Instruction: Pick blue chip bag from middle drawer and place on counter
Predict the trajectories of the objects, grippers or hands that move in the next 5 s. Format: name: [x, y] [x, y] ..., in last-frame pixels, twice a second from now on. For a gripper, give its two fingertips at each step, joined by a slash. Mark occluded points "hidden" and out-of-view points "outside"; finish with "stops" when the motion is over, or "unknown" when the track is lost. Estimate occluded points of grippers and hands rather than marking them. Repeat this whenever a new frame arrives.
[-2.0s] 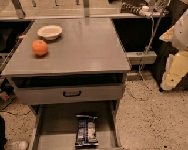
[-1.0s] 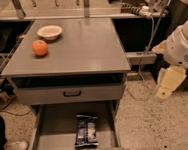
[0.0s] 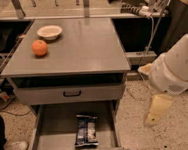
robot gripper with yellow fingers: [148, 125]/[138, 70] [137, 141]/[127, 85] [137, 145]/[126, 89] [121, 149]/[110, 104] [108, 149]/[99, 114] [103, 149]/[96, 114] [86, 149]/[88, 115] [88, 149]/[89, 114] [88, 149]/[90, 112] [87, 144]/[89, 110] [85, 145]/[88, 112]

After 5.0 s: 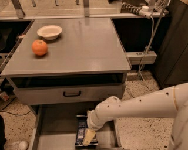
robot gripper with yellow fingers: [85, 145]/[88, 112] [85, 146]/[88, 114] [84, 147]/[87, 115] [84, 145]/[86, 115] [85, 144]/[87, 115] [86, 144]/[88, 116] [86, 145]/[89, 117] [85, 142]/[89, 120] [85, 141]/[88, 123] [85, 139]/[88, 125] [85, 138]/[88, 125]

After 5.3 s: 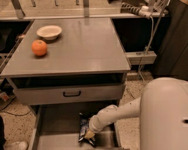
blue chip bag: [88, 129] [90, 129] [92, 128] [94, 125] [96, 122] [99, 122] [104, 118] [107, 113] [108, 111] [110, 107] [112, 103]
robot gripper with yellow fingers: [85, 138]/[89, 125] [87, 137]/[91, 123] [89, 137]/[93, 123] [91, 134]/[95, 120] [93, 132]/[96, 117] [96, 131]/[99, 116] [100, 129]/[104, 113] [103, 124]/[107, 107] [104, 122]/[108, 105] [106, 119]/[109, 101] [107, 115]/[111, 96]

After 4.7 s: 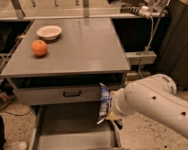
blue chip bag: [111, 106] [112, 101] [113, 96] [114, 88] [114, 75] [113, 64] [109, 59] [101, 52] [95, 50] [92, 49] [89, 51]
robot gripper with yellow fingers: [106, 118]/[110, 100] [107, 113]/[111, 94] [108, 108]/[111, 88] [109, 100]/[112, 80] [110, 87]/[113, 67] [109, 77]/[113, 56] [105, 72]/[108, 51] [99, 64]/[100, 44] [93, 61]/[94, 41] [91, 59]/[91, 41] [89, 60]/[89, 43]

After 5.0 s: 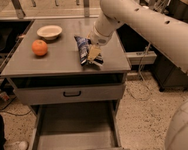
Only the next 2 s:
robot gripper with yellow fingers: [89, 60]/[89, 43] [89, 61]/[88, 44] [89, 61]/[88, 44] [89, 63]/[88, 41] [92, 68]/[88, 34]

